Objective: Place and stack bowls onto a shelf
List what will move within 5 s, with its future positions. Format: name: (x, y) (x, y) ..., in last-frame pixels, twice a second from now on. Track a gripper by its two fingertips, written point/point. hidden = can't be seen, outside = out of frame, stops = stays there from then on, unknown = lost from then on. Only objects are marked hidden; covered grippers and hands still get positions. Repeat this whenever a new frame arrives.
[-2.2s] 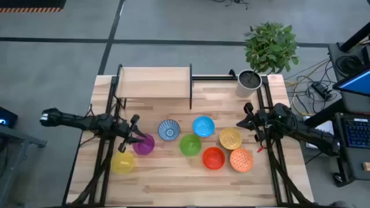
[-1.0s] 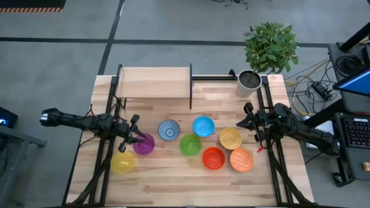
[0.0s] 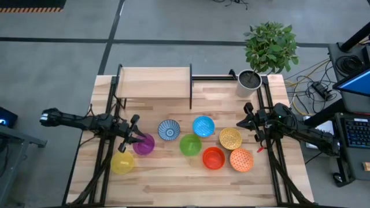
robot's left gripper: (147, 138)/(146, 141) (141, 130)/(139, 132) (145, 127)/(143, 130) (158, 125)/(157, 128) (175, 127)/(175, 130) (168, 132)/(168, 135) (169, 137)/(169, 142) (169, 137)/(170, 144) (169, 138)/(169, 143) stops
robot's right gripper: (235, 126)/(235, 126) (235, 126)/(235, 126) (235, 125)/(235, 125) (239, 121)/(239, 121) (246, 120)/(246, 120) (239, 116)/(239, 116) (234, 112)/(234, 112) stops

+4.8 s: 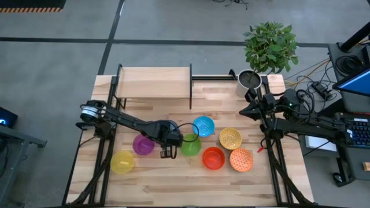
blue striped ceramic bowl: (168, 130) (167, 125) (164, 109) (153, 97) (140, 86) (133, 79) stops
robot's left gripper: (170, 141)/(170, 141) (170, 139)/(170, 139) (164, 123)/(164, 123) (156, 93)/(156, 93) (144, 84)/(144, 84) (137, 88)/(137, 88) (140, 86)/(140, 86) (141, 83)/(142, 85) (139, 79)/(142, 84) (157, 96)/(157, 103) (154, 99)/(155, 105)
robot's right gripper: (233, 113)/(233, 113) (233, 113)/(233, 113) (233, 114)/(233, 114) (228, 116)/(228, 116) (221, 114)/(221, 114) (217, 114)/(217, 114) (217, 114)/(217, 114) (217, 114)/(217, 114) (217, 114)/(217, 114) (216, 112)/(216, 112) (209, 119)/(209, 119)

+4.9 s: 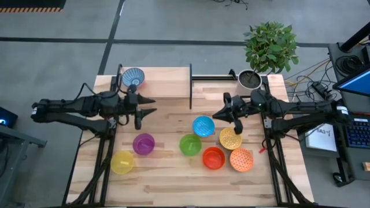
green plastic bowl: (190, 145) (190, 145) (190, 145) (190, 145) (190, 145) (190, 145) (189, 145) (181, 144) (168, 112) (168, 80) (168, 77)
robot's left gripper: (155, 101)/(157, 107) (148, 100)/(150, 106) (146, 101)/(148, 107) (146, 101)/(147, 107) (146, 101)/(147, 107) (146, 101)/(147, 107) (146, 101)/(147, 107) (146, 100)/(147, 106) (140, 97)/(142, 103) stops
robot's right gripper: (212, 117)/(212, 117) (198, 125)/(198, 125) (189, 136)/(189, 136) (187, 143)/(187, 143) (186, 142)/(185, 138) (185, 139)/(184, 133) (184, 137)/(184, 135) (180, 134)/(180, 134) (168, 102)/(168, 102) (177, 66)/(177, 66) (175, 68)/(175, 68)

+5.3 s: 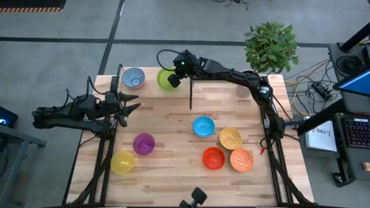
purple plastic bowl: (143, 144) (143, 144) (143, 144) (143, 144) (143, 144) (143, 144) (143, 144) (143, 144) (146, 143) (159, 136) (168, 98)
robot's left gripper: (139, 97)/(141, 103) (139, 97)/(141, 103) (139, 97)/(141, 104) (139, 97)/(141, 104) (140, 98)/(141, 104) (151, 110)/(152, 116) (148, 129)/(149, 134) (147, 133)/(147, 139) (147, 136)/(147, 137) (158, 132)/(158, 132) (164, 85)/(164, 85)
robot's right gripper: (175, 69)/(175, 69) (175, 69)/(177, 67) (170, 85)/(171, 83) (172, 81)/(172, 81) (177, 80)/(177, 80) (195, 108)/(195, 108) (205, 134)/(205, 134) (207, 137)/(207, 136) (208, 137)/(208, 137) (209, 139)/(209, 139) (211, 142)/(211, 142)

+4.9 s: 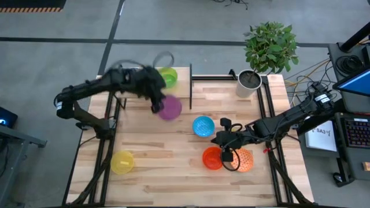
purple plastic bowl: (169, 107) (164, 75) (163, 72) (164, 72) (164, 72) (165, 72) stops
robot's left gripper: (165, 95)/(165, 95) (156, 65)/(156, 65) (158, 66)/(158, 66) (158, 67)/(158, 67) (159, 65)/(159, 65) (159, 65)/(159, 65) (159, 64)/(160, 65) (165, 56)/(165, 57) (165, 59)/(165, 59) (163, 60)/(163, 60) (162, 62)/(162, 62)

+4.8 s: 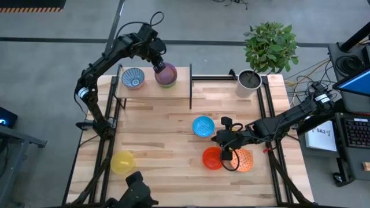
robot's left gripper: (163, 60)/(163, 60) (160, 66)/(160, 66) (162, 71)/(162, 71) (167, 101)/(167, 101) (183, 124)/(183, 124) (192, 132)/(192, 132) (191, 135)/(191, 135) (195, 133)/(194, 138) (199, 132)/(198, 139) (199, 134)/(198, 137) (195, 138)/(195, 138)
robot's right gripper: (211, 140)/(211, 140) (211, 140)/(211, 140) (210, 140)/(210, 140) (208, 137)/(208, 137) (210, 148)/(210, 148) (210, 153)/(210, 153) (223, 142)/(223, 142) (226, 140)/(226, 140) stops

